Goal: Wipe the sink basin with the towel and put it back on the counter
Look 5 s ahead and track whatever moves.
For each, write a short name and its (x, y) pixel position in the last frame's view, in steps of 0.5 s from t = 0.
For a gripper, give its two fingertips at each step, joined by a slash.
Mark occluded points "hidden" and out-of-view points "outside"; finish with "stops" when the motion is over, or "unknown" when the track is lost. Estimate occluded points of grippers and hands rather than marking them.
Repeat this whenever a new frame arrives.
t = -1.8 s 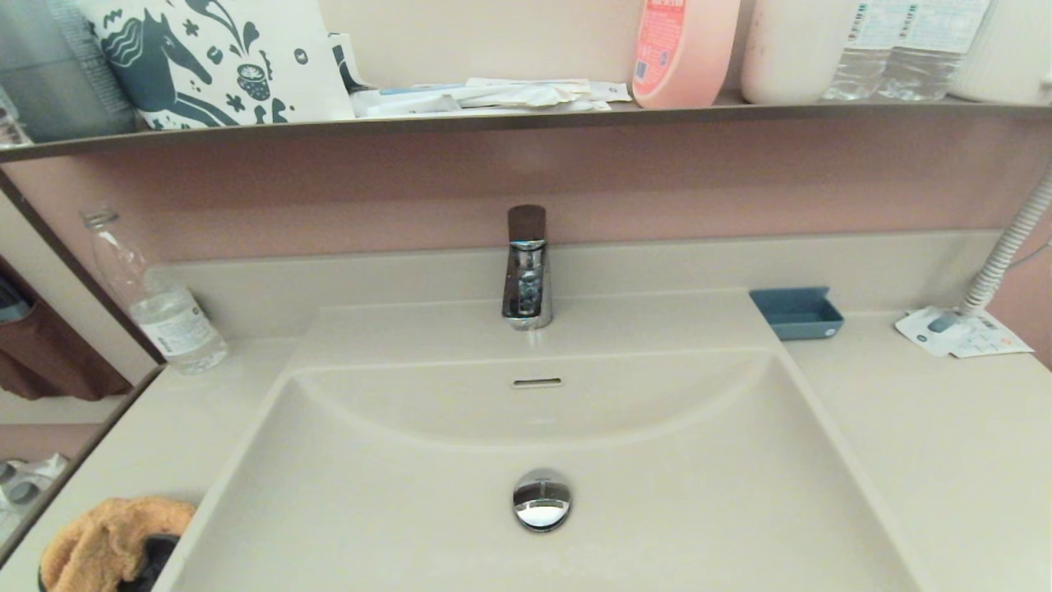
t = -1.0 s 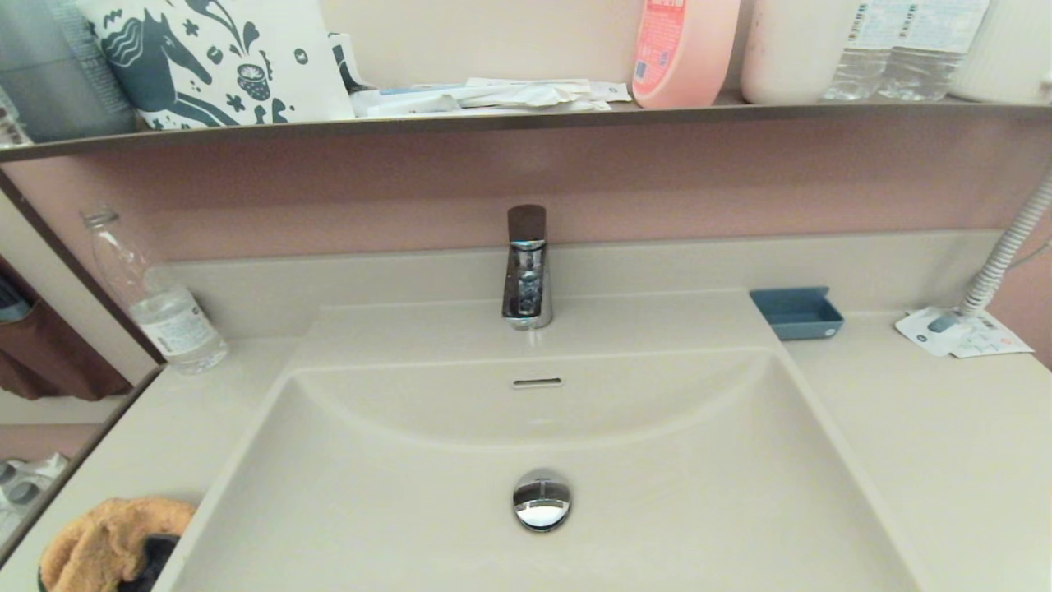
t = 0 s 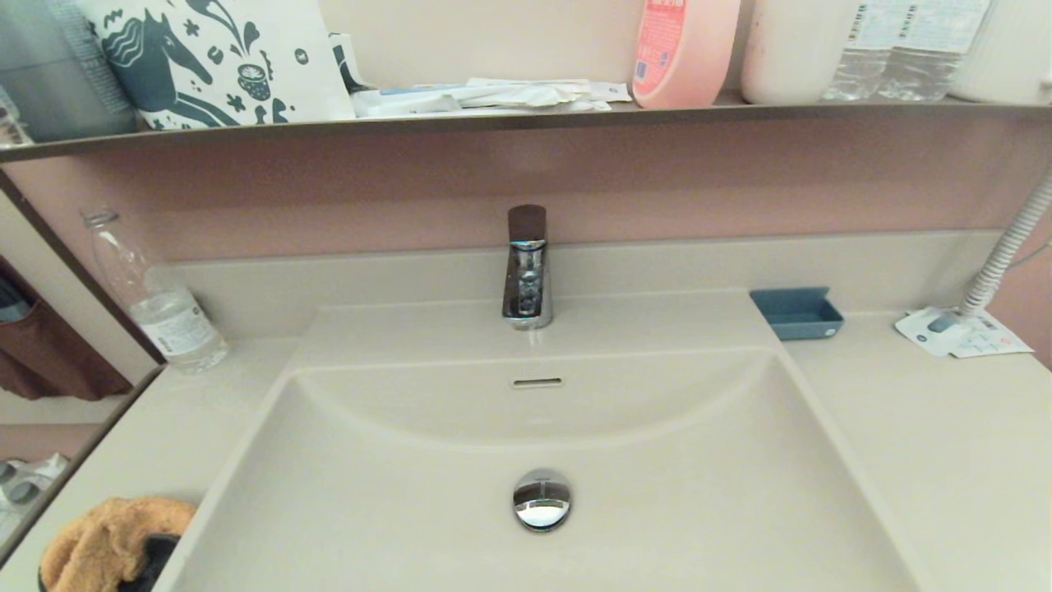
orange and dark gray towel: (115, 553) (115, 553) (115, 553) (115, 553) (115, 553) (114, 554) (112, 558) (107, 540) (71, 506) (108, 445) (187, 445)
robot's left gripper: outside outside outside (24, 550)/(69, 558) (45, 518)/(135, 531) (45, 516)/(144, 523) (58, 563)/(151, 566) (107, 526)/(109, 526) (43, 464)/(45, 464) (59, 366)/(61, 366) (287, 352)/(288, 352)

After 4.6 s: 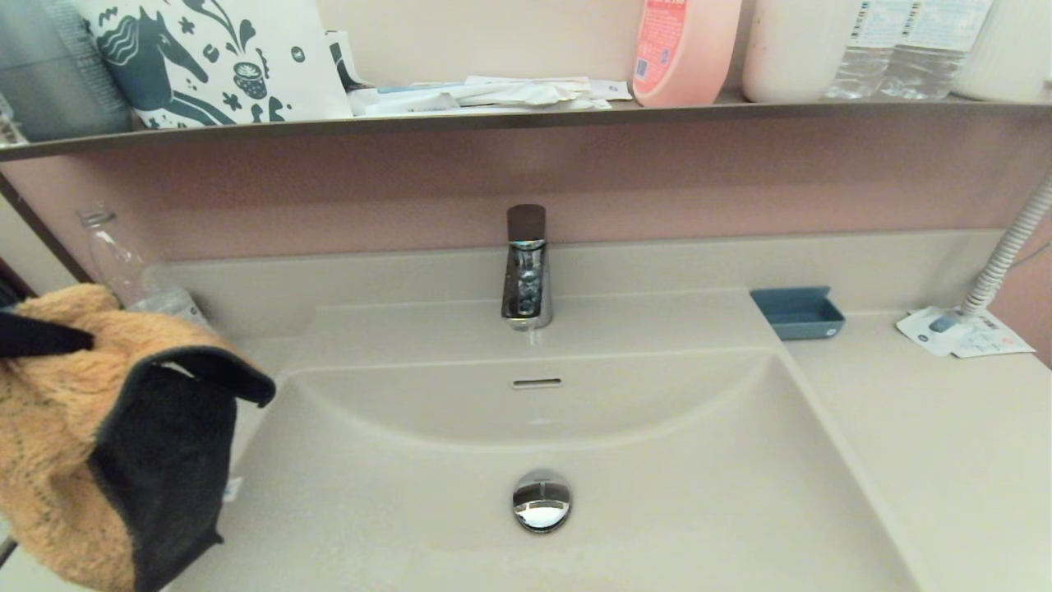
orange and dark gray towel: (118, 433) (204, 448) (290, 463) (365, 476) (418, 483) (474, 481) (546, 482) (608, 515) (549, 539) (457, 555) (460, 488)
robot's left gripper: (88, 354)/(89, 353) (316, 349)/(318, 349) (353, 432)/(355, 432) (332, 436)/(333, 436) (417, 451)/(418, 451) (477, 452)/(478, 452) (554, 453)/(555, 453) (626, 517)/(628, 518) outside (435, 581)/(436, 581) (440, 471)/(441, 472)

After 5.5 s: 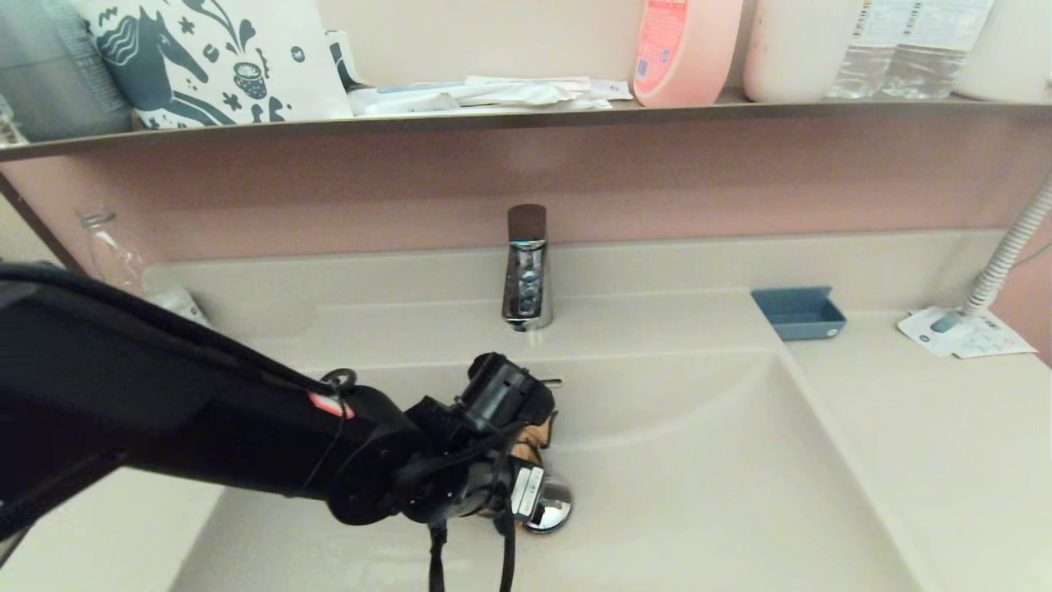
orange and dark gray towel: (500, 467) (591, 486) (624, 520) (555, 553) (425, 520) (388, 408) (396, 354) (421, 347) (452, 346) (458, 348) (406, 353)
robot's left gripper: (516, 478)/(517, 479) (610, 484)/(611, 484) (630, 552)/(632, 553) (557, 580)/(558, 581) (421, 514)/(423, 515) (355, 356)/(357, 356) (397, 309)/(398, 309) (442, 310)/(443, 310) (497, 330)/(498, 330) (515, 332)/(516, 332) (429, 345)/(430, 345)

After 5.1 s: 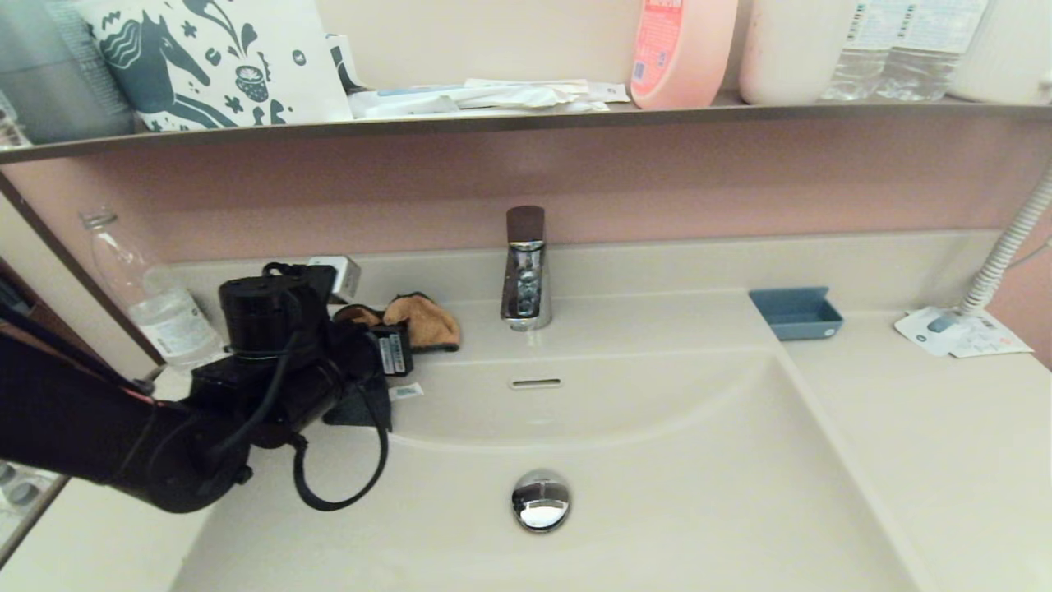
orange and dark gray towel: (378, 355) (356, 358) (414, 349) (448, 347) (372, 367) (171, 367) (31, 427) (63, 512) (112, 540) (119, 544) (120, 544)
robot's left gripper: (400, 347)/(402, 347) (347, 339)/(348, 339) (447, 321)/(448, 321) (474, 320)/(476, 320) (364, 325)/(365, 325) (123, 310)/(125, 310) outside (22, 465)/(25, 464) (59, 518)/(80, 514) (30, 500)/(115, 488) (146, 435)/(148, 435)

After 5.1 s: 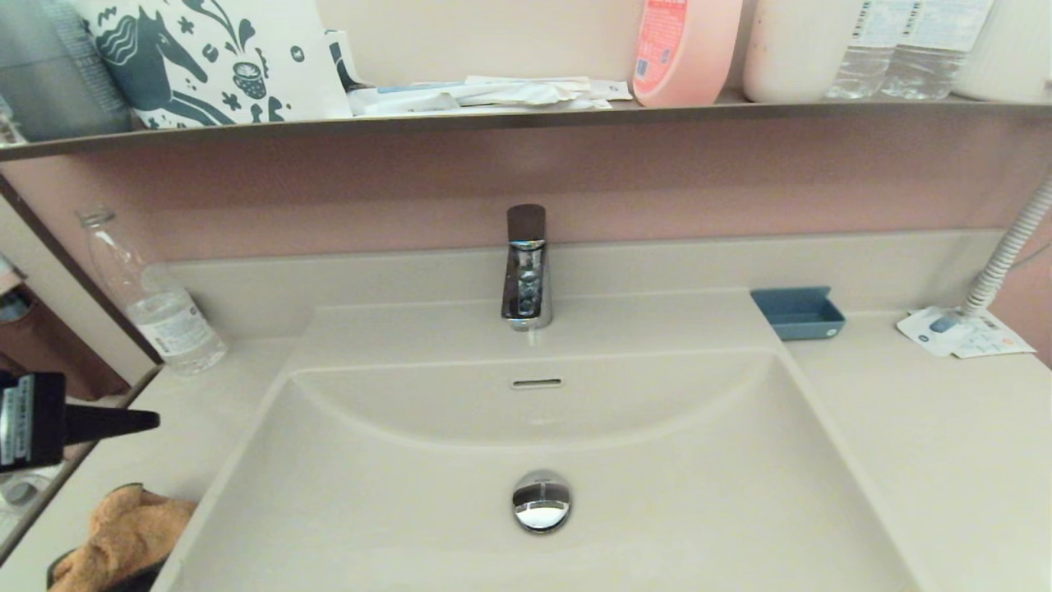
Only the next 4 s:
robot's left gripper: (156, 430)/(158, 429) (120, 469)/(121, 469) outside outside outside outside outside stops

